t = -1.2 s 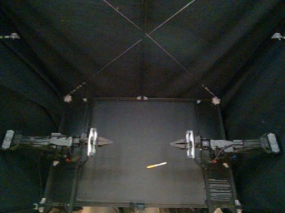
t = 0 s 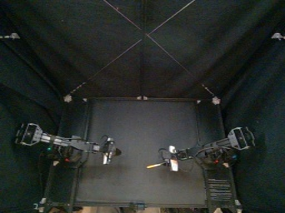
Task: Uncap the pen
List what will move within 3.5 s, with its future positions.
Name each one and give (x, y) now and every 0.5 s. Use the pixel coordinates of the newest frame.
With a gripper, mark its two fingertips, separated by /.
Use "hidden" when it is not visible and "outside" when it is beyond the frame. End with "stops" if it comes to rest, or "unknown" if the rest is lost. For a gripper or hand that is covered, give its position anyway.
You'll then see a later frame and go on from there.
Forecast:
white pen with orange cap: (157, 165) (157, 165) (156, 165) (152, 161) (144, 152) (140, 148) stops
robot's left gripper: (122, 155)/(122, 155) (123, 154)/(122, 157) (123, 153)/(122, 157) (127, 148)/(127, 152) (131, 143)/(130, 154) (133, 143)/(133, 153) (133, 143)/(133, 151) (133, 145)/(133, 149)
robot's right gripper: (166, 170)/(165, 162) (166, 172)/(165, 163) (166, 171)/(165, 165) (158, 164)/(158, 161) (150, 154)/(149, 151) (147, 153)/(147, 150) stops

